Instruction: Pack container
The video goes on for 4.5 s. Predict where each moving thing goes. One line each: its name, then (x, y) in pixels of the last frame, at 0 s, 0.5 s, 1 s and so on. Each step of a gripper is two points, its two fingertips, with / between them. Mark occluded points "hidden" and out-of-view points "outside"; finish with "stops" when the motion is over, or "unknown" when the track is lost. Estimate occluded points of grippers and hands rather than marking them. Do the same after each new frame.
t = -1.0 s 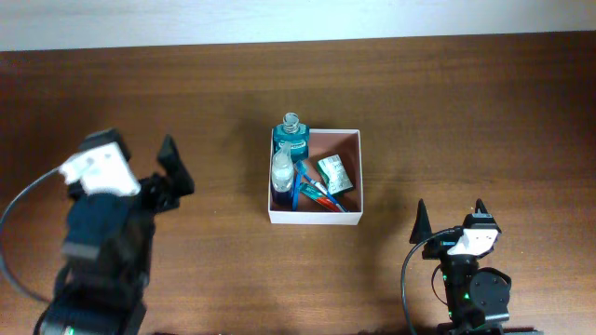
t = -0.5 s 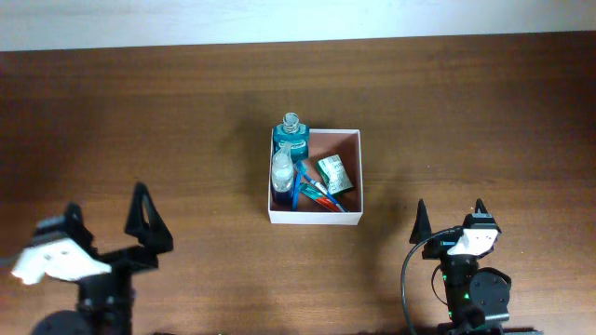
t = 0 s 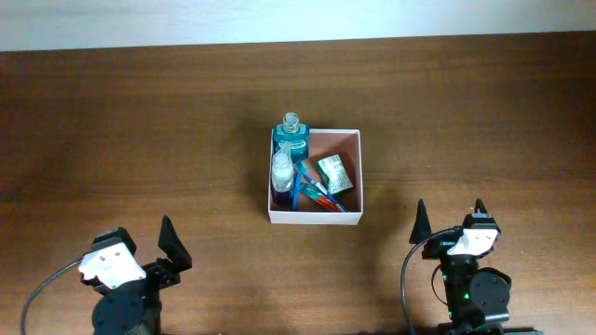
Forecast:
robot's left gripper: (113, 238)/(166, 218) (141, 208)/(193, 204) (160, 208)/(210, 209) (159, 214)/(208, 212) stops

